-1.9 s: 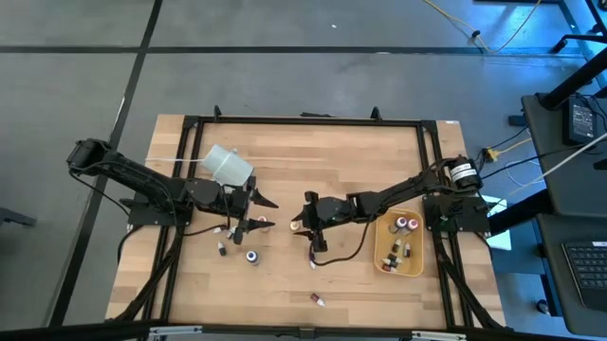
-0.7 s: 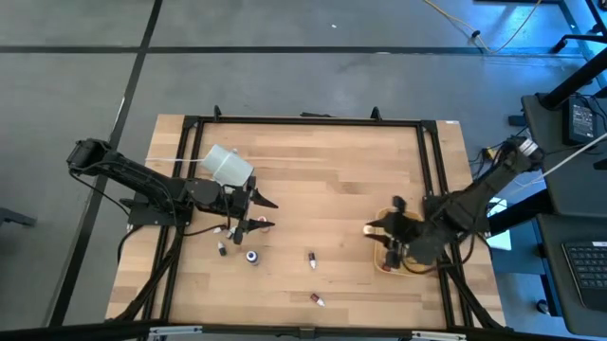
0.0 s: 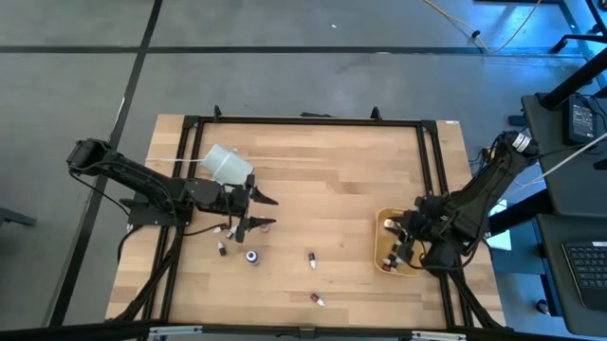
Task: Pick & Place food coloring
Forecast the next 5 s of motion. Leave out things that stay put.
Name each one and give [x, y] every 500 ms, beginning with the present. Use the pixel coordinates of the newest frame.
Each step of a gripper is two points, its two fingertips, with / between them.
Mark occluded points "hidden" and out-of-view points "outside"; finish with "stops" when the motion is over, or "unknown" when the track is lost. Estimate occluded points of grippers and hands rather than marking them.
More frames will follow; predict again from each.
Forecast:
robot's right gripper: [386, 227]/[389, 219] [385, 220]/[389, 213] [387, 224]/[391, 217] [387, 224]/[391, 216] [388, 225]/[392, 217] [388, 220]/[392, 212] [383, 221]/[386, 211] [350, 250]/[348, 238] [321, 249]/[317, 228] [313, 261]/[306, 244] [317, 262]/[306, 249]

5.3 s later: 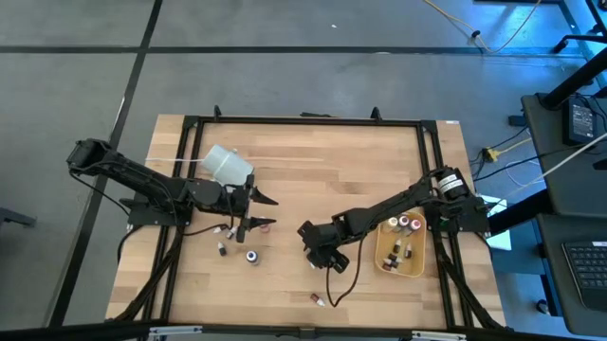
small dark dropper bottle with white cap: [312, 260] [312, 261] [313, 262] hidden hidden [358, 258] [384, 257] hidden hidden hidden hidden
robot's right gripper: [317, 263]/[305, 251] [320, 265]/[307, 254] [319, 263]/[311, 256] [319, 262]/[315, 258] [328, 262]/[325, 257] [362, 259]/[361, 254] [388, 259]/[388, 253] [393, 259]/[394, 254] [396, 263]/[398, 257] [403, 263]/[405, 254] [381, 243]/[382, 232]

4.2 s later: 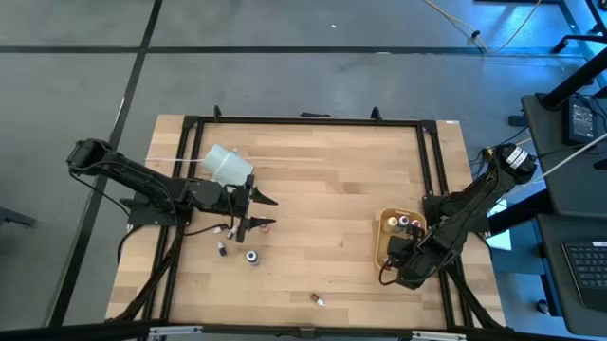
robot's left gripper: [278, 205]/[276, 220] [278, 205]/[276, 220] [278, 206]/[276, 221] [278, 206]/[276, 221] [272, 210]/[270, 224] [267, 211]/[266, 225] [267, 215]/[266, 229] [267, 216]/[265, 229] [267, 216]/[266, 229] [269, 217]/[268, 228] [270, 219]/[270, 226]
robot's right gripper: [397, 264]/[399, 256] [402, 259]/[404, 249] [367, 235]/[368, 223] [338, 242]/[335, 230] [332, 235]/[329, 224] stops

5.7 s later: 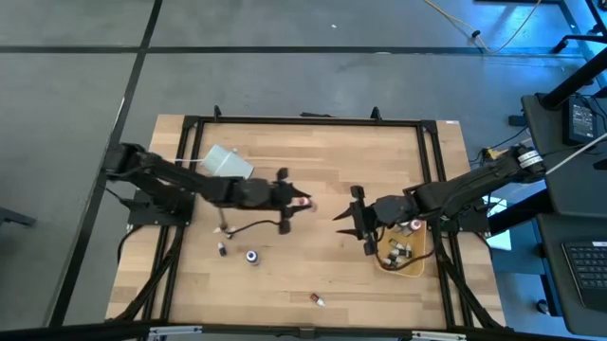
red food coloring bottle: [302, 203] [311, 203] [321, 204] [331, 205] stops
robot's left gripper: [312, 197]/[312, 204] [340, 195]/[341, 202] [339, 198]/[339, 205] [337, 199]/[337, 206] [336, 199]/[337, 206] [336, 191]/[337, 203] [306, 184]/[307, 197] [285, 202]/[284, 215] stops
robot's right gripper: [337, 232]/[334, 220] [342, 231]/[340, 220] [343, 231]/[341, 221] [343, 231]/[341, 220] [343, 231]/[341, 220] [344, 231]/[342, 221] [339, 234]/[337, 223] [333, 232]/[332, 221] [331, 228]/[331, 210] [332, 209]/[334, 193] [331, 209]/[333, 193]

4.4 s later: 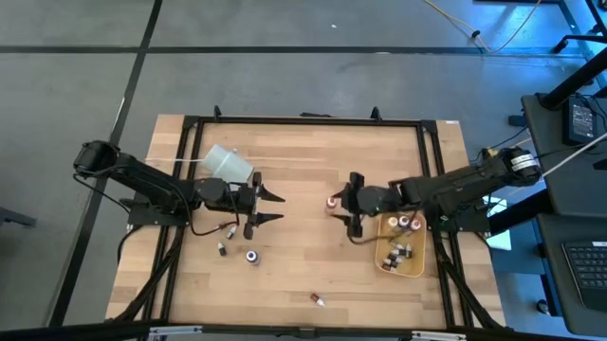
red food coloring bottle: [331, 205] [331, 204] [331, 204] [331, 204] [359, 217] [388, 230] [404, 235] [399, 245] [395, 251] stops
robot's right gripper: [331, 215]/[332, 197] [332, 207]/[333, 191] [329, 211]/[331, 196] [329, 207]/[330, 200] [333, 218]/[333, 211] [381, 242]/[382, 234] [405, 234]/[408, 226] [401, 237]/[405, 230] stops

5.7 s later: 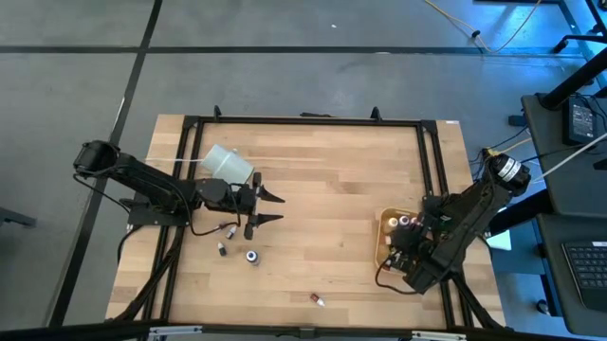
robot's right gripper: [401, 238]/[405, 229] [398, 244]/[401, 235] [392, 244]/[393, 236] [393, 248]/[395, 236] [387, 253]/[391, 234] [388, 247]/[390, 232] [388, 246]/[388, 234] [389, 245]/[389, 235] [389, 242]/[389, 235] [386, 244]/[386, 237] [380, 239]/[382, 232]

